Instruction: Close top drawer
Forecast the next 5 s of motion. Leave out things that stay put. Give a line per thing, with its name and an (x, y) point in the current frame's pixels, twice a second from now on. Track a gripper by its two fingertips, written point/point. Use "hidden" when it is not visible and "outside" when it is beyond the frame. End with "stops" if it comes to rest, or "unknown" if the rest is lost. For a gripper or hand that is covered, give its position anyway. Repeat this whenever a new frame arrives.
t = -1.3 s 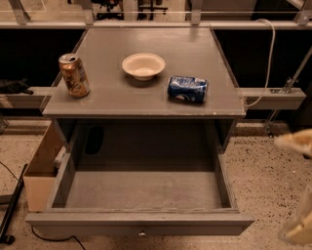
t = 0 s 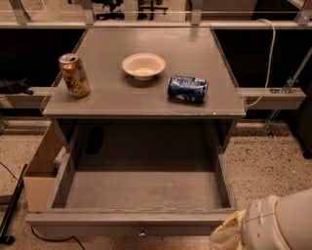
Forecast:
grey drawer with metal knob: (141, 177) (141, 177) (141, 177) (141, 177) (141, 177) (141, 177) (141, 177) (142, 172) (142, 165) (143, 157) (144, 149)
robot gripper with yellow fingers: (211, 238)/(213, 247) (210, 240)/(212, 248) (211, 243)/(213, 248) (202, 248)/(204, 248) (195, 240)/(196, 243) (190, 231)/(191, 235) (189, 231)/(190, 235) (191, 221)/(186, 246) (190, 205)/(184, 230) (186, 185)/(183, 199) (182, 165)/(183, 169)

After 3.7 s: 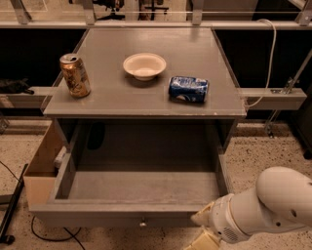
grey drawer with metal knob: (142, 171) (143, 163) (143, 154) (144, 149) (144, 149) (144, 149) (144, 149) (144, 149) (144, 149) (144, 147) (144, 146)
robot gripper with yellow fingers: (192, 218)/(184, 248) (188, 198)/(184, 220) (184, 178)/(183, 189) (184, 165)/(182, 174) (189, 163)/(180, 189) (195, 161)/(178, 204) (192, 167)/(176, 204) (183, 175)/(177, 189) (176, 170)/(175, 174) (172, 165)/(171, 169) (173, 164)/(172, 168)

